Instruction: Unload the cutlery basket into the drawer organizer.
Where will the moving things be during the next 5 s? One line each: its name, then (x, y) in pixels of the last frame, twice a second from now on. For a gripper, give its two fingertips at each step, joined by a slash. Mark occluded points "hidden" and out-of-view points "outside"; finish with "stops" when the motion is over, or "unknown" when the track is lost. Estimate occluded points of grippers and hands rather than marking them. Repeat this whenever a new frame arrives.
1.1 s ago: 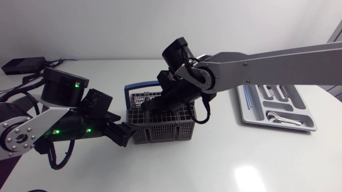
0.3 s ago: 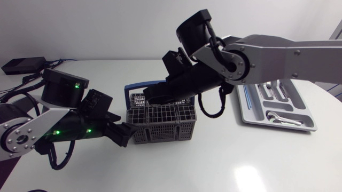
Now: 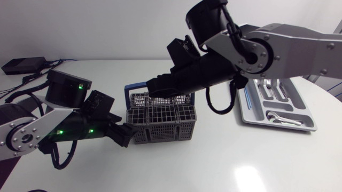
silver spoon: hidden (196, 81) hidden hidden hidden (285, 119) stops
robot's left gripper: (121, 123)/(140, 135) (118, 124)/(138, 135) (116, 124)/(136, 137) (115, 125)/(135, 138) (111, 125)/(132, 137) (106, 122)/(128, 134) (92, 121)/(115, 132) (77, 124)/(102, 134) (67, 129)/(92, 136) (65, 131)/(90, 138) (61, 136)/(87, 143)
robot's right gripper: (150, 96)/(150, 96) (176, 83)/(176, 83) (236, 102)/(236, 102) (278, 108)/(278, 108) (285, 115)/(286, 115) (273, 107)/(294, 101) (262, 102)/(286, 95) (264, 103)/(292, 96) (270, 110)/(301, 102) (272, 115)/(305, 112) (271, 118)/(302, 118)

